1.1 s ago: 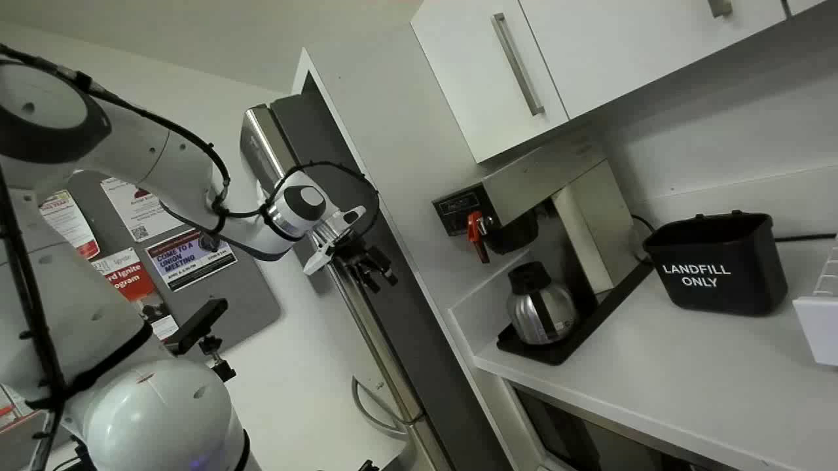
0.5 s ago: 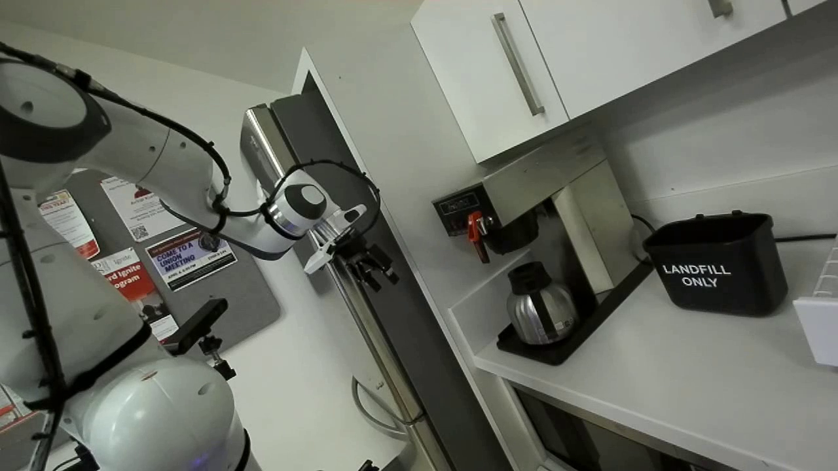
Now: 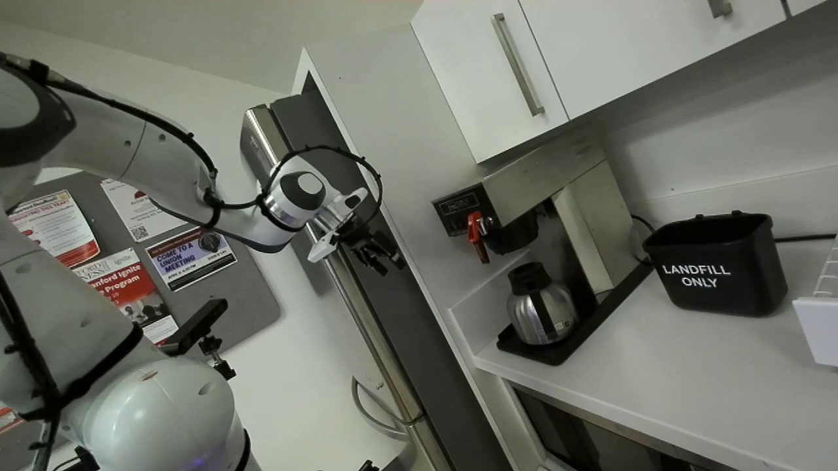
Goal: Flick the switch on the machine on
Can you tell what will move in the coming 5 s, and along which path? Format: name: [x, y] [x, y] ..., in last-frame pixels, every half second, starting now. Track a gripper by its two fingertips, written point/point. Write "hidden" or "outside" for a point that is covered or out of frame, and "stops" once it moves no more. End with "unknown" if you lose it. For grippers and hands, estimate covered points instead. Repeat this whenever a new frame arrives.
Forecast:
gripper: [403, 266]/[387, 272] [418, 245]/[411, 248] [429, 241]/[428, 241] [432, 238]/[431, 238] [443, 227]/[443, 227] [450, 230]/[450, 230] stops

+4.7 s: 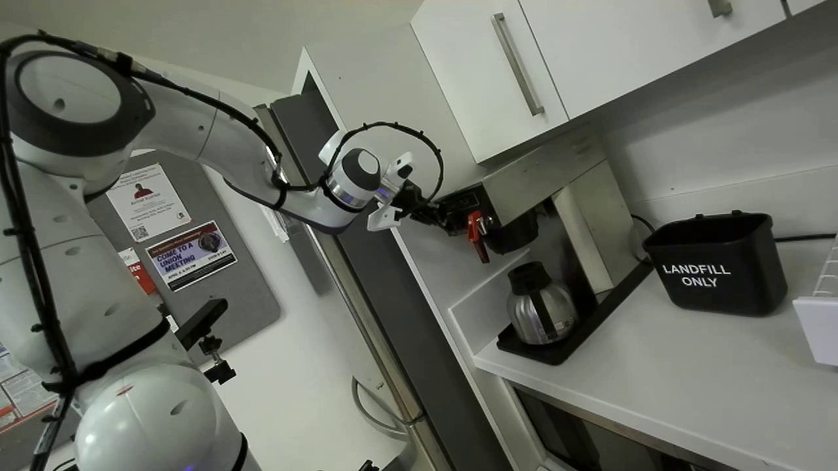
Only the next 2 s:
gripper: [451, 228]/[451, 228] [450, 221]/[450, 221] [450, 218]/[449, 218] [438, 218]/[438, 218] [420, 220]/[420, 220]

